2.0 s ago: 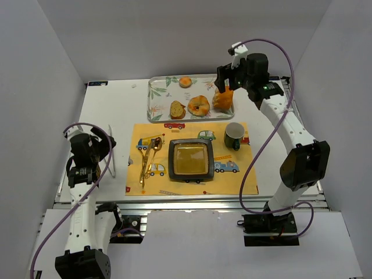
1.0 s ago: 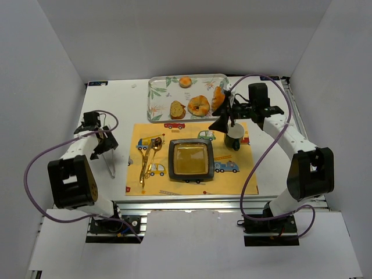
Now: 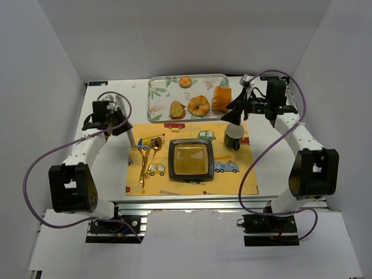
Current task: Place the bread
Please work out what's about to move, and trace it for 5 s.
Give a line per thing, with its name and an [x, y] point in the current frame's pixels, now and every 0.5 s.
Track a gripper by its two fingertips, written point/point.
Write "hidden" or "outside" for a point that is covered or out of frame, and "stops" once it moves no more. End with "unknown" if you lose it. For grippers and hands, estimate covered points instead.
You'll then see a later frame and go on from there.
metal tongs: [126, 122] [152, 112] [159, 110] [162, 115] [162, 120] [166, 136] [174, 155] [174, 151] [126, 130] [162, 120] [172, 116]
bread slice: [177, 110] [177, 110] [177, 110] [177, 110] [178, 112] [188, 127] [198, 151] [199, 156] stops
robot's left gripper: [128, 129]/[132, 127] [151, 115]/[156, 112] [160, 116]/[166, 114] [162, 120]/[166, 119] [162, 120]/[165, 119] [169, 143]/[171, 142] [174, 160]/[178, 159] [173, 155]/[179, 154] [127, 133]/[128, 132] [163, 124]/[166, 124] [171, 123]/[176, 121]

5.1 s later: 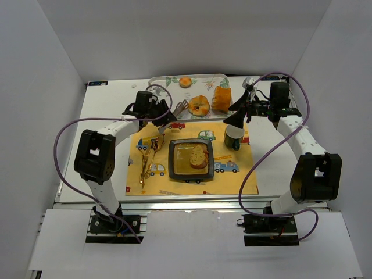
metal tongs: [173, 116] [176, 113] [176, 114] [177, 117] [177, 117] [172, 126] [165, 140] [165, 162] [165, 164] [155, 154] [133, 134]
golden bagel: [199, 106] [199, 106] [199, 106] [199, 106] [199, 106] [196, 110] [193, 119] [192, 148] [192, 151] stops
robot's left gripper: [171, 122]/[177, 120] [173, 118]/[179, 116] [174, 120]/[180, 118] [175, 123]/[180, 121] [177, 122]/[178, 121] [174, 115]/[175, 115] [167, 149]/[168, 148] [166, 167]/[167, 167] [164, 170]/[170, 167] [160, 161]/[165, 159] [127, 140]/[129, 140]

